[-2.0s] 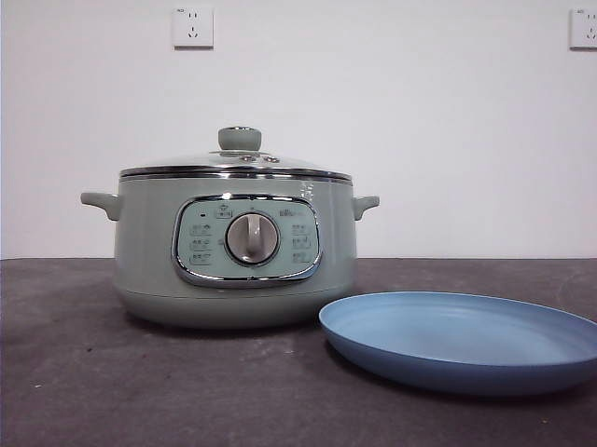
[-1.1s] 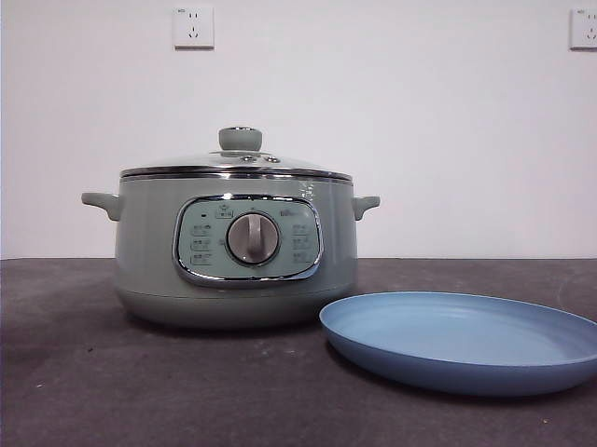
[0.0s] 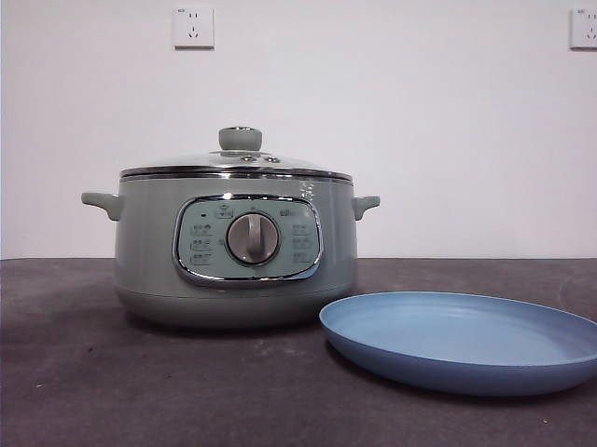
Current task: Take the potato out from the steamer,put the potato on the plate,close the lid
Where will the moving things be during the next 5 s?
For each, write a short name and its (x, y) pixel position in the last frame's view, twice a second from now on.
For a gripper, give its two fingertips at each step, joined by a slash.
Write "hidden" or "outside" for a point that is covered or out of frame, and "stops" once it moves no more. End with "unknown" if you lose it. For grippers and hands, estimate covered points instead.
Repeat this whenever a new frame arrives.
glass lid with knob: (237, 162) (237, 162) (237, 162) (237, 162) (237, 162) (237, 162) (237, 162) (236, 152) (200, 67) (118, 3) hidden
left gripper: outside outside (139, 41)/(186, 3) (203, 106)/(253, 82) (224, 145)/(271, 130) (227, 147)/(269, 139) (231, 149)/(264, 144) (229, 133)/(259, 130) (209, 57)/(241, 50) outside outside
right gripper: outside outside outside outside outside outside outside outside outside (365, 6)/(422, 44) (221, 65)/(299, 119)

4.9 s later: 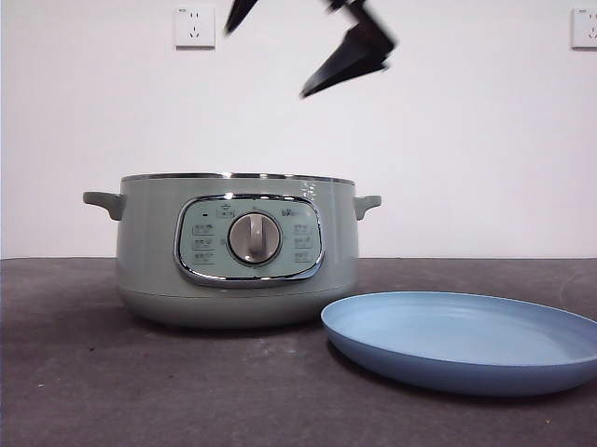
glass lid with knob: hidden hidden hidden hidden hidden hidden (176, 25) (205, 86) (232, 149) (237, 162) (237, 162)
orange-brown potato: hidden hidden hidden (332, 14) (451, 71) (473, 239) (485, 316) stops
left gripper: outside outside outside outside outside outside outside (221, 112)/(254, 106) (228, 132)/(259, 127) (232, 149)/(263, 145) (220, 125)/(263, 114)
right gripper: (227, 34)/(302, 96) (198, 186)/(286, 209) (219, 222)/(264, 230) (299, 5)/(353, 19) (402, 62)/(477, 62) (422, 227)/(495, 222) (423, 304)/(509, 299) (428, 192)/(522, 208) (451, 62)/(541, 100) (463, 24)/(552, 69) (466, 31)/(556, 77)

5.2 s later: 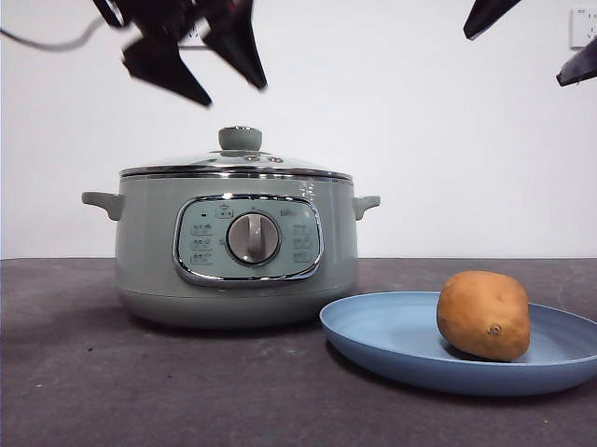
right gripper: (468, 37)/(560, 83) (480, 44)/(546, 112) (505, 70)/(529, 99) (514, 82)/(522, 89) (514, 82)/(522, 89) (514, 82)/(522, 89) (514, 82)/(522, 89) (514, 82)/(522, 89) (514, 82)/(522, 89) (516, 80)/(524, 88) (525, 71)/(534, 79)

